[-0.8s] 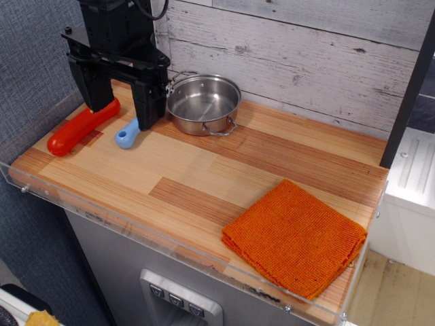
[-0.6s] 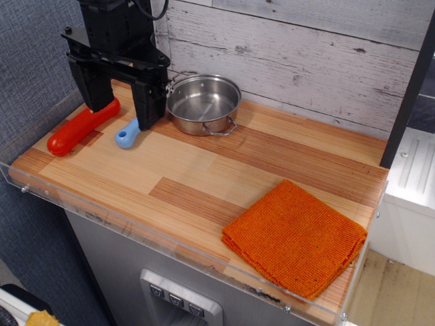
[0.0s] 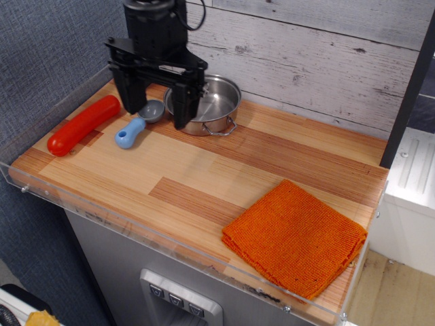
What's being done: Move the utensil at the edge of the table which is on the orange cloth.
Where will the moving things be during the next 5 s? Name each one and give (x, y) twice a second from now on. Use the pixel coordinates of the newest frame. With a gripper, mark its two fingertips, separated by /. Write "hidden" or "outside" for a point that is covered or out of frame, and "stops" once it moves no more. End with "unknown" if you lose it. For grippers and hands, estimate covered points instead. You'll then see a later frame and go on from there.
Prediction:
silver metal pot: (203, 105) (203, 105) (203, 105) (203, 105) (205, 80) (209, 49) (229, 65) (280, 165) (282, 200) (268, 213) (270, 216)
black robot gripper: (135, 111)/(181, 126) (178, 108)/(222, 122) (201, 106)/(242, 117) (216, 114)/(244, 124) (229, 90)/(249, 99) (241, 56)/(257, 63) (272, 77)/(287, 86) (316, 193)/(331, 202) (311, 232)/(324, 241) (290, 244)/(303, 254) (271, 205)/(305, 234)

